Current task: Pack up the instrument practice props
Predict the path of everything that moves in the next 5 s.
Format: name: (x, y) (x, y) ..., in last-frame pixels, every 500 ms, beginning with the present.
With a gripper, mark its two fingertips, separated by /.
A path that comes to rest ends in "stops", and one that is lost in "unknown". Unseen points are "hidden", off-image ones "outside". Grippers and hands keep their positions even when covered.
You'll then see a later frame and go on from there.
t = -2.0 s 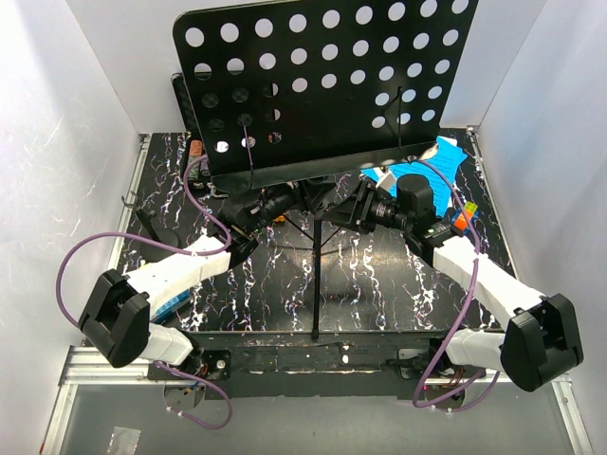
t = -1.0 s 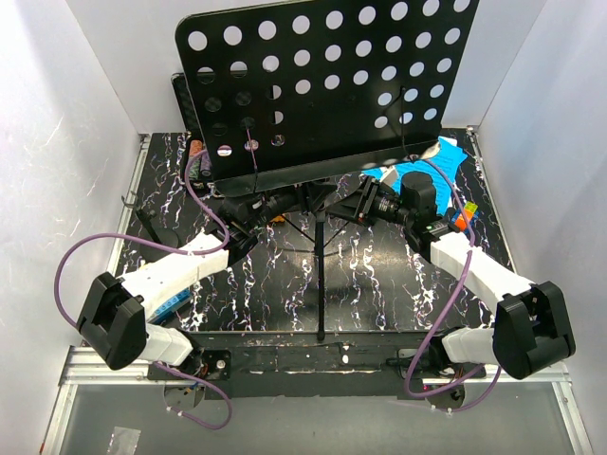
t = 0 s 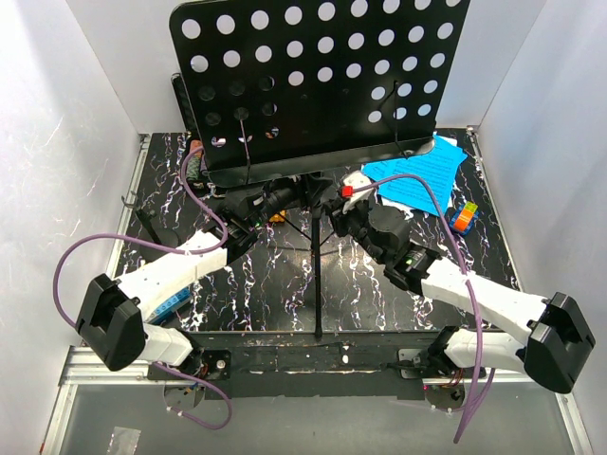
robot's right gripper: (324, 203)/(328, 201) (328, 216)/(342, 215) (326, 216)/(330, 220) (326, 207)/(331, 213) (326, 209)/(327, 211) (324, 207)/(326, 211) (322, 211)/(323, 214) (321, 212)/(324, 214) (322, 211)/(327, 209) (320, 211)/(327, 205) (326, 217)/(338, 208)

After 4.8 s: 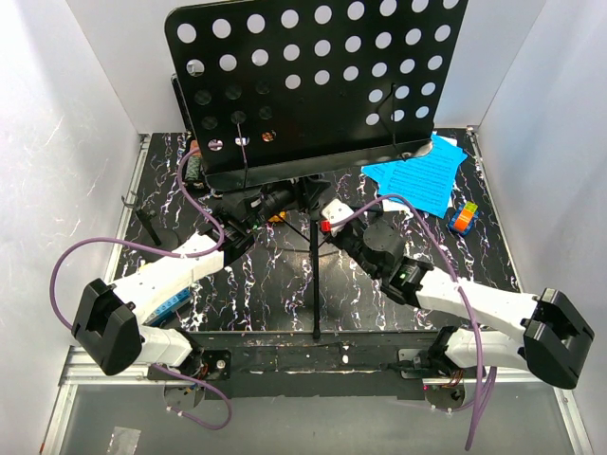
black perforated music stand: (313, 100) (316, 94) (303, 102) (300, 109) stops
robot's left gripper: (322, 177)/(329, 182) (323, 175)/(330, 179) (314, 176)/(322, 179) (308, 184)/(316, 188) stops
robot's right gripper: (324, 213)/(330, 207) (329, 215)/(354, 206) (327, 212)/(343, 220) (322, 208)/(325, 221) (319, 212)/(321, 223) (313, 217)/(316, 223) stops

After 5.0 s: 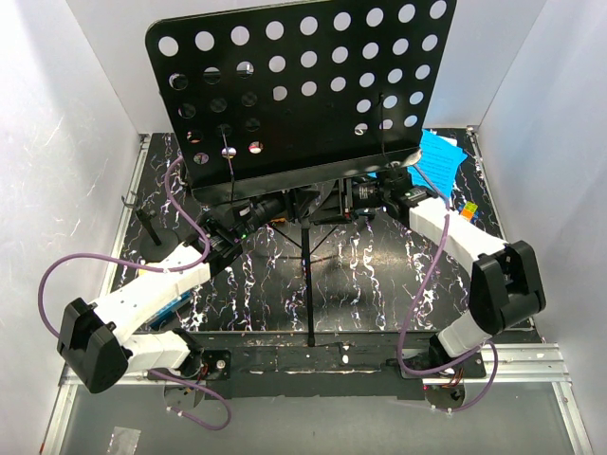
black perforated music stand: (300, 108) (298, 105) (296, 103) (298, 104) (299, 103) (297, 101) (309, 107) (314, 101) (314, 100) (311, 100) (306, 101)
robot's left gripper: (311, 185)/(319, 190) (311, 184)/(318, 188) (310, 182)/(317, 186) (310, 182)/(318, 186) (310, 179)/(318, 182) (307, 174)/(316, 176) (316, 176)/(326, 177) (317, 169)/(327, 169) stops
robot's right gripper: (310, 220)/(313, 222) (310, 217)/(315, 216) (311, 212)/(317, 209) (313, 211)/(317, 208) (323, 228)/(348, 217) (326, 220)/(349, 226) (330, 206)/(343, 220) (334, 198)/(340, 213) (330, 195)/(333, 205) (330, 200)/(330, 201) (326, 198)/(328, 199)

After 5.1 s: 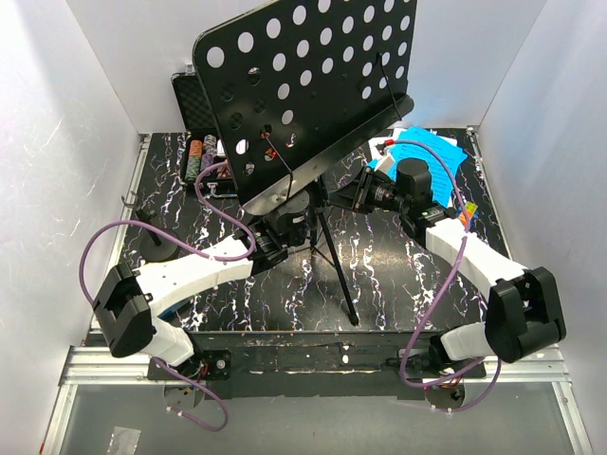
black perforated music stand: (305, 101) (306, 101) (306, 102) (305, 105) (306, 107) (306, 108) (306, 109) (312, 117) (312, 125) (301, 128) (300, 128)
robot's left gripper: (313, 171)/(323, 171) (314, 171)/(324, 172) (314, 171)/(325, 172) (316, 175)/(326, 176) (316, 175)/(326, 177) (317, 176)/(327, 177) (318, 177)/(327, 179) (318, 178)/(328, 180) (317, 192)/(326, 196) (312, 193)/(320, 198) (312, 193)/(320, 197)
robot's right gripper: (327, 198)/(329, 199) (326, 199)/(329, 197) (328, 198)/(351, 191) (325, 201)/(334, 215) (321, 200)/(323, 209) (321, 203)/(322, 209) (323, 204)/(327, 204) (323, 204)/(328, 201) (326, 220)/(347, 212) (328, 218)/(338, 225) (320, 215)/(322, 227)

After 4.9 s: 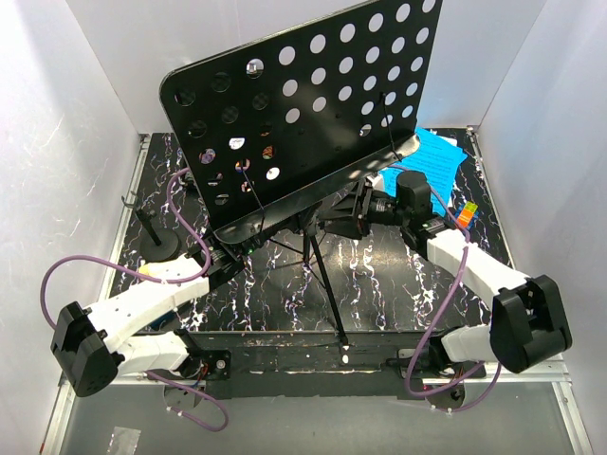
robot's right gripper: (320, 215)/(324, 227) (319, 215)/(320, 229) (317, 220)/(318, 229) (315, 221)/(316, 227) (314, 222)/(317, 225) (314, 224)/(319, 220) (317, 222)/(322, 217) (329, 225)/(352, 211) (324, 223)/(331, 232) (319, 220)/(322, 224) (318, 219)/(320, 221)

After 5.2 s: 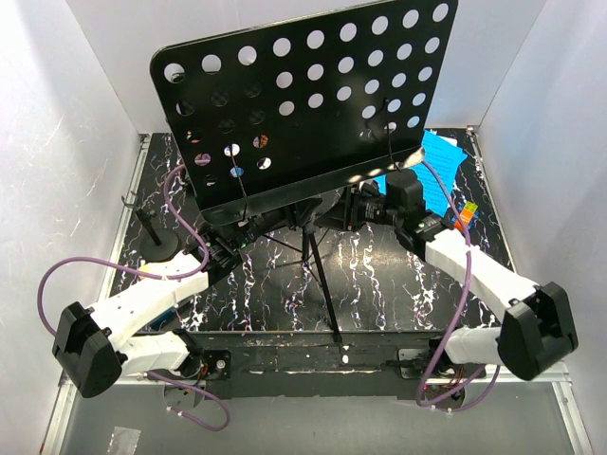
black perforated music stand: (303, 118) (304, 118) (307, 120) (313, 125) (317, 128) (323, 132) (325, 122) (326, 107) (325, 99) (324, 96) (322, 94)
robot's left gripper: (316, 194)/(323, 199) (315, 194)/(323, 199) (317, 193)/(324, 198) (322, 199)/(329, 205) (324, 201)/(331, 207) (328, 203)/(335, 209) (328, 204)/(335, 210) (330, 201)/(337, 205) (332, 201)/(338, 205) (325, 196)/(332, 200) (324, 197)/(332, 200)
robot's right gripper: (315, 221)/(319, 220) (314, 223)/(320, 217) (316, 224)/(332, 208) (330, 226)/(352, 219) (325, 220)/(331, 227) (328, 222)/(331, 223) (341, 235)/(353, 232) (331, 254)/(344, 247) (318, 251)/(328, 243) (315, 249)/(315, 249) (311, 251)/(317, 246)

